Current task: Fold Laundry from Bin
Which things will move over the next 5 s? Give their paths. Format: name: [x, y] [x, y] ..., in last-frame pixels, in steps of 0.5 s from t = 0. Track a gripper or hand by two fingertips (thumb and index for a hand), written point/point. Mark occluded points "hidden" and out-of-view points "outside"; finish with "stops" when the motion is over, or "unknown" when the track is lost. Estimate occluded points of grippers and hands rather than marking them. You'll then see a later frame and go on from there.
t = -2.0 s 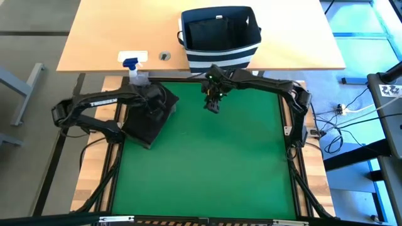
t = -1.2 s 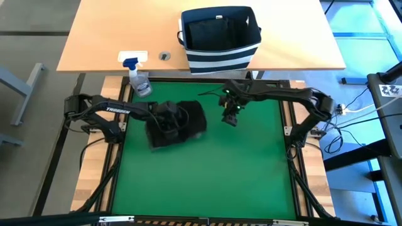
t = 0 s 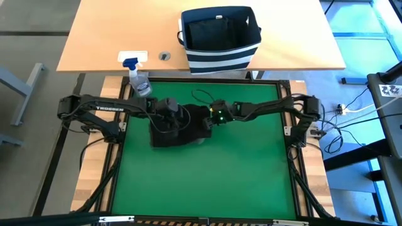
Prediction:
robot's left gripper: [182, 118]/[183, 123] [174, 124]/[174, 129] [174, 125]/[175, 130] [176, 123]/[177, 128] [164, 114]/[167, 119] [147, 116]/[155, 119] [145, 118]/[157, 122] [142, 129]/[155, 132] [148, 140]/[159, 142] [159, 134]/[166, 136] [170, 128]/[172, 129]
robot's right gripper: [201, 124]/[210, 120] [197, 124]/[206, 121] [193, 127]/[201, 125] [193, 129]/[197, 127] [194, 130]/[196, 129] [194, 131]/[196, 130] [194, 131]/[196, 130] [194, 131]/[196, 130] [194, 131]/[196, 130] [194, 131]/[196, 130] [196, 126]/[197, 124]

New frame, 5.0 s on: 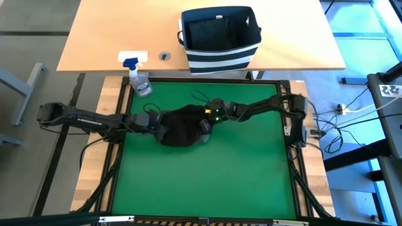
stack of folded clothes: [183, 126] [191, 86] [215, 32] [221, 27] [223, 29] [228, 32] stops
navy and white striped bin: [220, 40] [220, 40] [220, 40] [220, 40] [221, 40] [227, 40] stops
hand on the left: outside outside outside [190, 173]/[176, 157] [186, 174]/[170, 155] [175, 182]/[158, 161] outside outside outside outside outside
hand on the right: outside outside [256, 212]/[267, 194] [258, 169]/[267, 156] [255, 170]/[270, 156] [266, 182]/[282, 166] [286, 211]/[301, 198] outside outside outside outside
robot's left gripper: [170, 128]/[172, 129] [177, 89]/[179, 91] [195, 40]/[197, 42] [206, 28]/[208, 29] [200, 27]/[205, 29] [189, 26]/[194, 30] [181, 24]/[186, 30] [169, 44]/[174, 52] [162, 80]/[164, 89] [168, 107]/[169, 115] [162, 114]/[162, 122]
robot's right gripper: [196, 126]/[197, 124] [204, 89]/[206, 87] [228, 33]/[230, 33] [240, 23]/[242, 22] [238, 27]/[245, 26] [244, 28]/[252, 26] [260, 33]/[269, 31] [266, 52]/[268, 51] [246, 95]/[247, 94] [242, 118]/[242, 116] [247, 125]/[247, 123]

